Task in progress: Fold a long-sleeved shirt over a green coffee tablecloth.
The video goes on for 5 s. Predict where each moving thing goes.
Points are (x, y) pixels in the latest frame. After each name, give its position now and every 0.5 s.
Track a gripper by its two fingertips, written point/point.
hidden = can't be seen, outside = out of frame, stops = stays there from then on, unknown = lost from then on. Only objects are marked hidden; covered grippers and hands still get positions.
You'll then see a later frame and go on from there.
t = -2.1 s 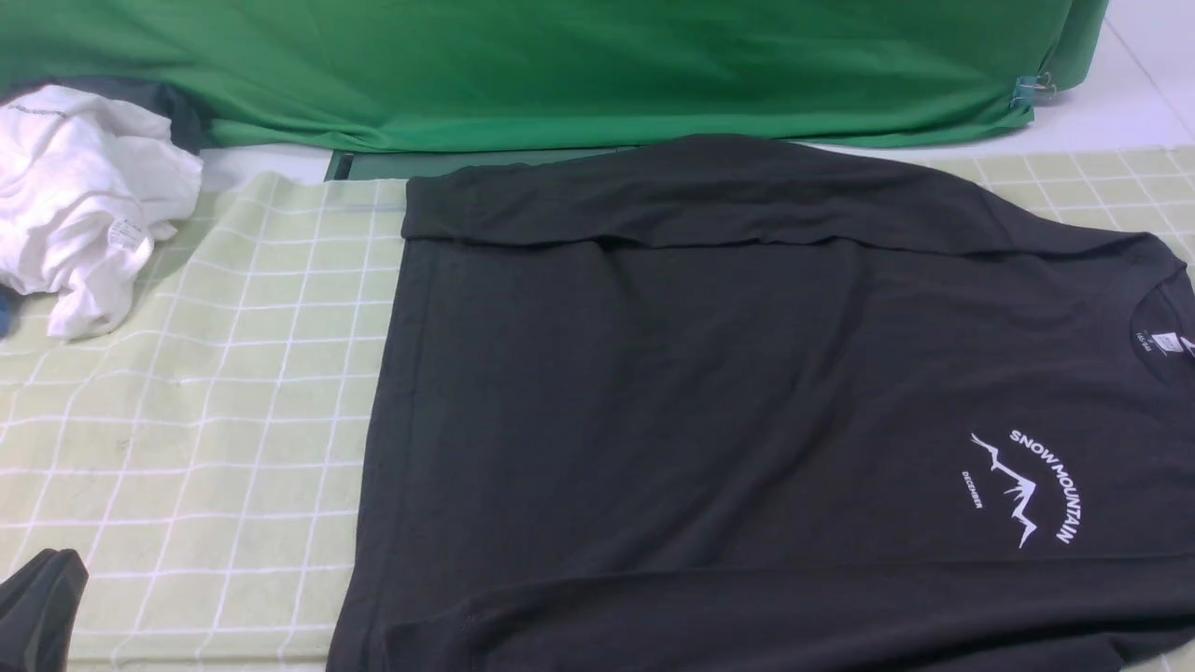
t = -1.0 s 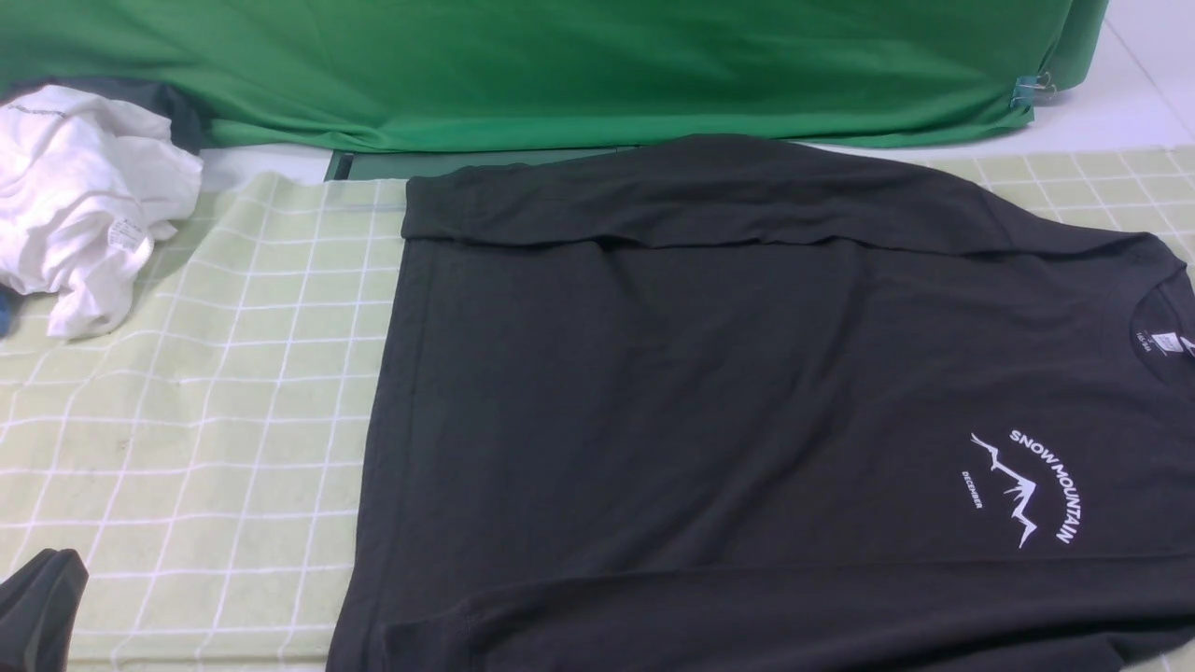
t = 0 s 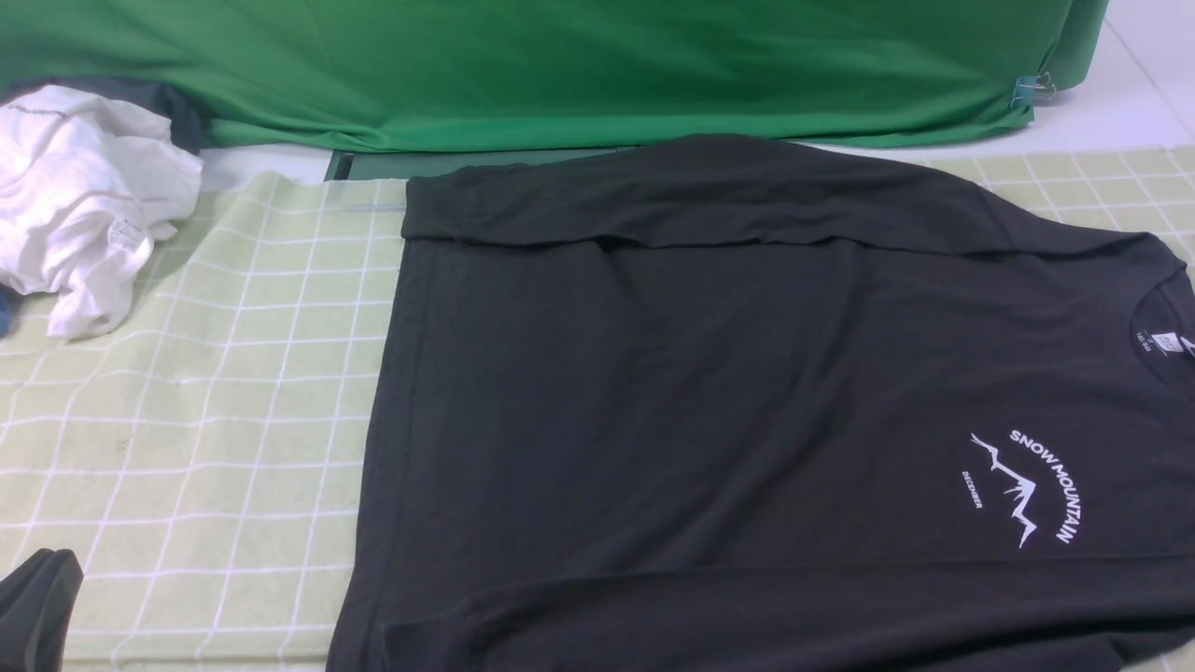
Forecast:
robot's left gripper: (52, 569)/(55, 569) (49, 567)/(53, 568) (65, 526)/(66, 525) outside (189, 352)/(192, 352) (400, 557)/(403, 557) (388, 634)/(445, 639) (392, 629)/(460, 635) (470, 618)/(473, 618) (490, 344)/(493, 344) (451, 276)/(453, 276)
robot's right gripper: outside outside outside outside outside (1158, 479)/(1173, 471) (1149, 478)/(1171, 466) (1146, 476)/(1172, 462) (1143, 477)/(1174, 461) stops

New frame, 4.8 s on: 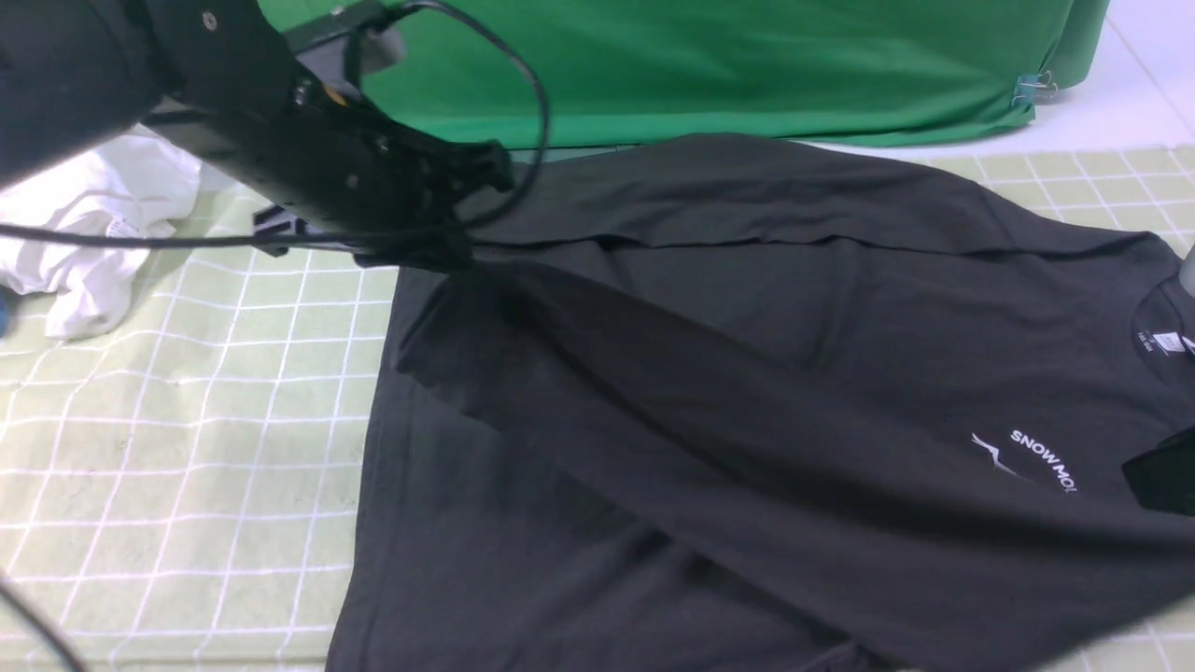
robot's left gripper: (455, 256)/(457, 255) (458, 330)/(466, 327) (390, 210)/(444, 181) (440, 244)/(478, 205) (439, 203)/(461, 179) (453, 214)/(454, 213) (478, 89)/(480, 88) (494, 333)/(496, 332) (455, 471)/(458, 471) (461, 447)/(497, 435) (467, 408)/(523, 387)
robot's right gripper: (1142, 479)/(1174, 460) (1136, 462)/(1169, 443) (1136, 461)/(1170, 442) (1134, 456)/(1169, 438) (1127, 433)/(1163, 416) (1124, 423)/(1162, 405) (1123, 418)/(1163, 400) stops

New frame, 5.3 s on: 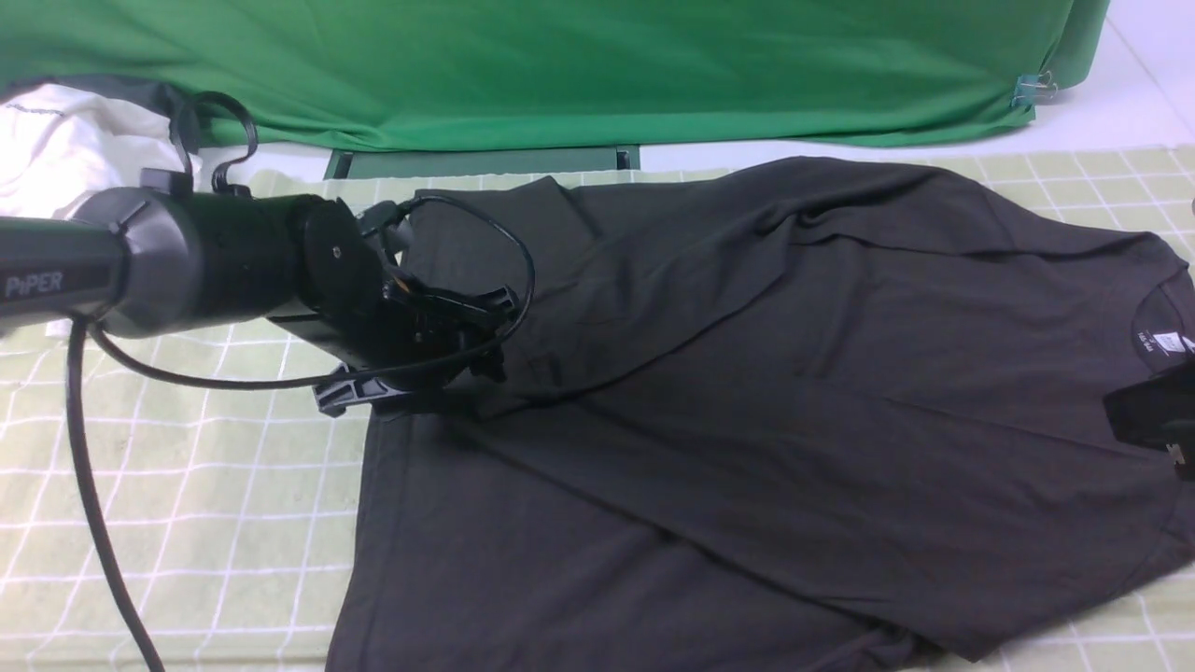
robot's left gripper: (447, 400)/(499, 374) (474, 379)/(510, 358) (492, 344)/(496, 342) (471, 316)/(475, 314) (409, 477)/(413, 475) (364, 404)/(417, 391) (328, 599)/(392, 594) outside outside outside outside
robot's right gripper: (1121, 411)/(1162, 394) (1121, 409)/(1162, 392) (1120, 404)/(1161, 386) (1120, 404)/(1162, 388) (1120, 404)/(1162, 388) (1120, 407)/(1162, 391) (1124, 411)/(1165, 394) (1126, 412)/(1166, 392) (1125, 418)/(1165, 397) (955, 662)/(996, 592) outside/(980, 620)

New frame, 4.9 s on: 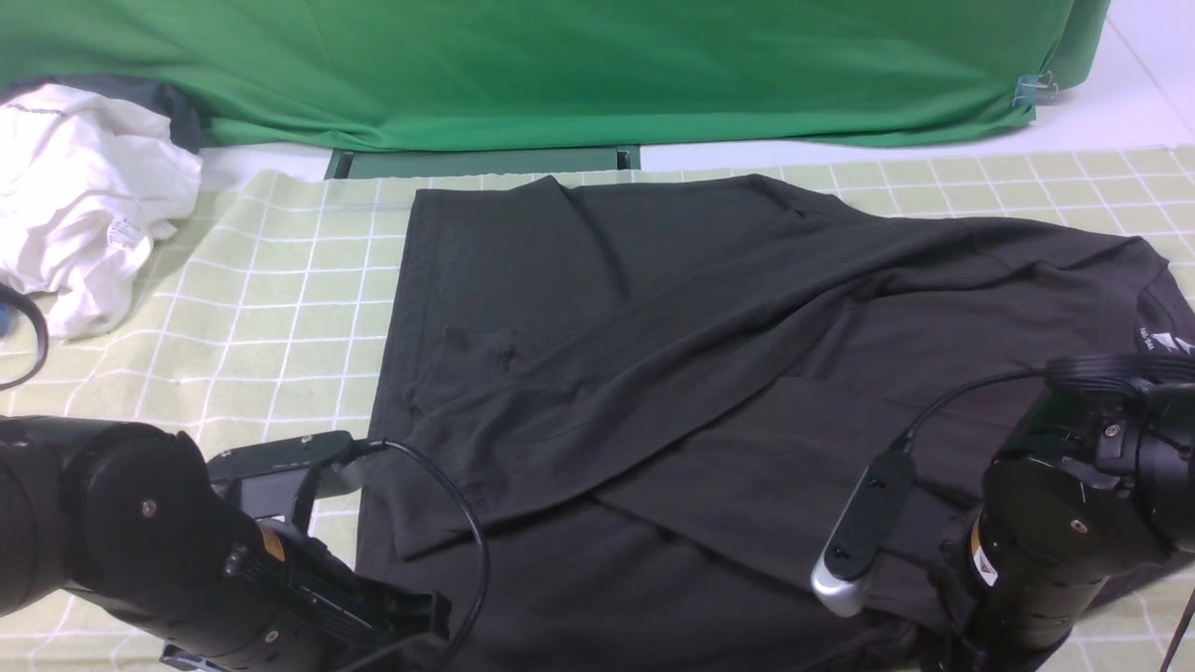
black long-sleeved shirt: (758, 431) (772, 453) (787, 474) (799, 474) (788, 432) (777, 390) (776, 368) (780, 360) stops
robot's left gripper: outside (385, 670)/(388, 670) outside (417, 615)/(420, 614) (468, 382)/(471, 381) (382, 246)/(384, 244) (423, 205)/(425, 204) (437, 272)/(439, 271) (421, 254)/(440, 246) (394, 164)/(459, 136) (403, 120)/(470, 98)
robot's right gripper: outside/(989, 622) (953, 631)/(957, 623) outside outside/(1105, 666) (1021, 532)/(1028, 525) (965, 334)/(972, 330) (907, 249)/(913, 246) (875, 268)/(885, 261) (852, 244)/(876, 227) (870, 214)/(905, 195) (1027, 167)/(1054, 152)

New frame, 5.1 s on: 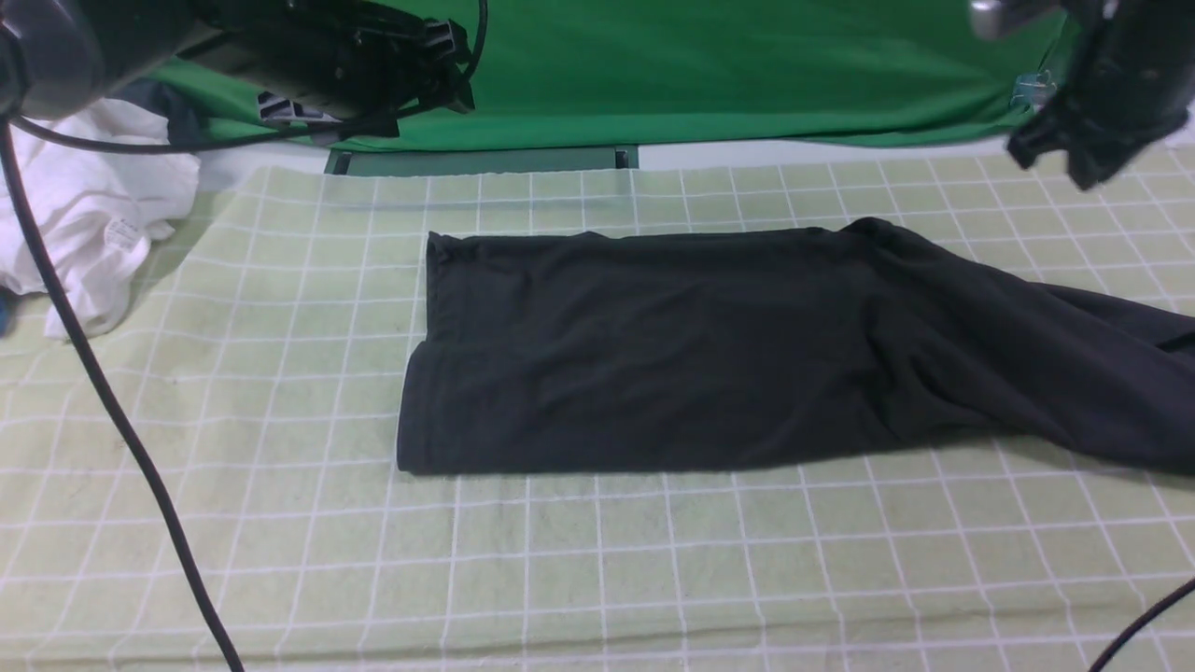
robot's left gripper: (401, 120)/(467, 99) (401, 124)/(468, 105) (402, 124)/(469, 111) (411, 138)/(478, 123) (418, 153)/(485, 138) (418, 155)/(484, 137) (415, 197)/(481, 174) (401, 177)/(475, 149) (370, 441)/(446, 425) (408, 458)/(472, 439) (428, 425)/(432, 425)
robot's right gripper: (1083, 178)/(1096, 172) outside outside outside outside outside outside outside outside outside outside

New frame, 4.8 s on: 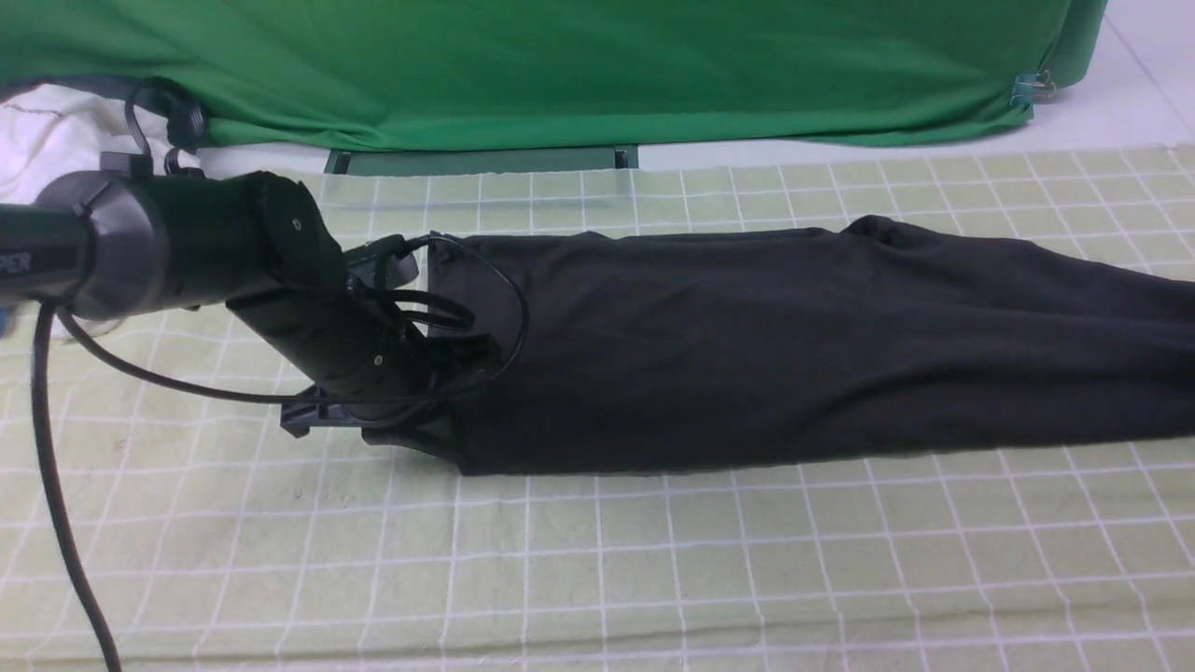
black long-sleeved shirt: (790, 351) (795, 397) (814, 464) (832, 495) (850, 526) (840, 519) (831, 512) (807, 509) (747, 515) (731, 523) (726, 524)
robot's left gripper: (442, 443)/(453, 440) (439, 480)/(443, 480) (463, 585)/(467, 585) (521, 614)/(538, 613) (442, 529)/(526, 542) (435, 440)/(454, 437) (520, 563)/(522, 563) (440, 561)/(442, 561) (299, 346)/(301, 346) stops
robot's right gripper: outside outside outside outside outside (1191, 320)/(1193, 320) (957, 305)/(960, 305) (906, 323)/(909, 322) (597, 384)/(601, 383) (448, 515)/(468, 508) (482, 484)/(554, 460)

